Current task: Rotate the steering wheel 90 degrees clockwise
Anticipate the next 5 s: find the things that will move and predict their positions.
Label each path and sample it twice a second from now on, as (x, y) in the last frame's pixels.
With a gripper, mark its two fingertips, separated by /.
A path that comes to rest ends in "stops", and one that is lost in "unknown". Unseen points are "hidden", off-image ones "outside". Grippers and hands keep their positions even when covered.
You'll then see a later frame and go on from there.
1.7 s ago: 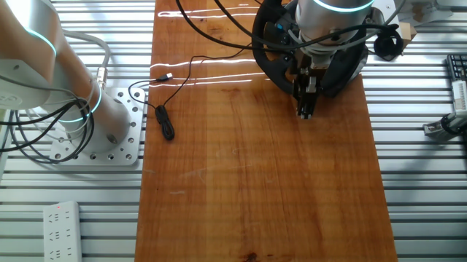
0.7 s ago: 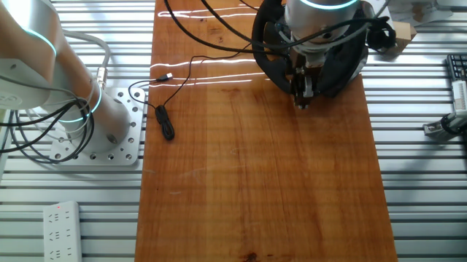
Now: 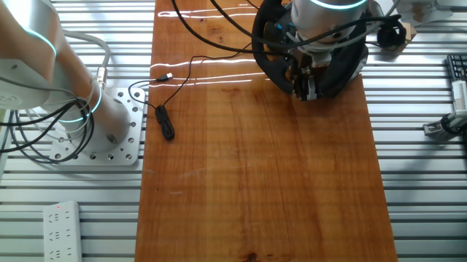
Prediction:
gripper: (297, 96)/(297, 96) (296, 94)/(296, 94) (294, 80)/(294, 80) (286, 66)/(286, 66) (287, 60)/(287, 60) (299, 48)/(299, 48) stops

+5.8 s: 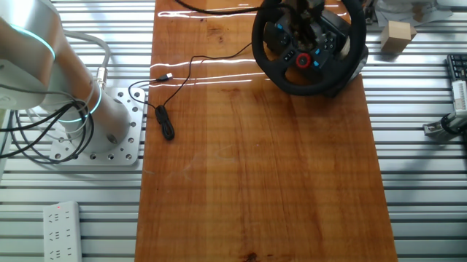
gripper: (305, 46)/(305, 46) (311, 43)/(311, 43) (327, 32)/(327, 32) (329, 31)/(329, 31) (339, 32)/(339, 32) (345, 33)/(345, 33) (347, 34)/(347, 34) (346, 35)/(346, 35) (346, 39)/(346, 39) (345, 41)/(345, 41) (344, 43)/(344, 43)

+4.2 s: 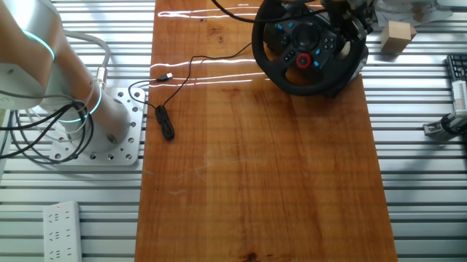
gripper: (345, 40)/(345, 40) (344, 42)/(344, 42) (344, 43)/(344, 43) (344, 43)/(344, 43) (344, 44)/(344, 44) (344, 47)/(344, 47) (343, 48)/(343, 48) (343, 49)/(343, 49) (341, 52)/(341, 52) (341, 55)/(341, 55) (339, 57)/(339, 57)

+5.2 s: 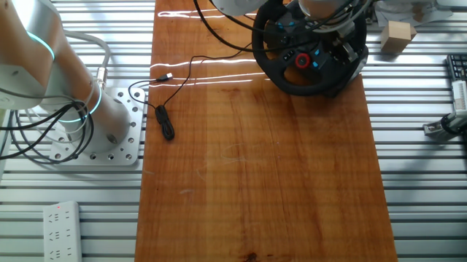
gripper: (338, 58)/(338, 58) (338, 59)/(338, 59) (337, 61)/(337, 61) (336, 63)/(336, 63) (336, 63)/(336, 63) (335, 64)/(335, 64) (333, 66)/(333, 66) stops

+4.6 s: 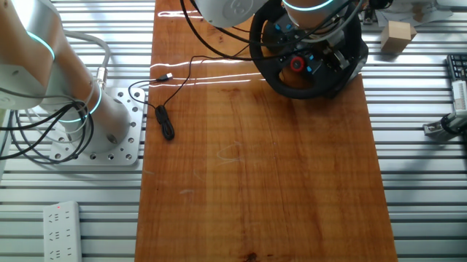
gripper: (331, 65)/(331, 65) (332, 67)/(332, 67) (330, 69)/(330, 69) (329, 71)/(329, 71) (328, 73)/(328, 73) (326, 75)/(326, 75) (324, 79)/(324, 79) (322, 81)/(322, 81) stops

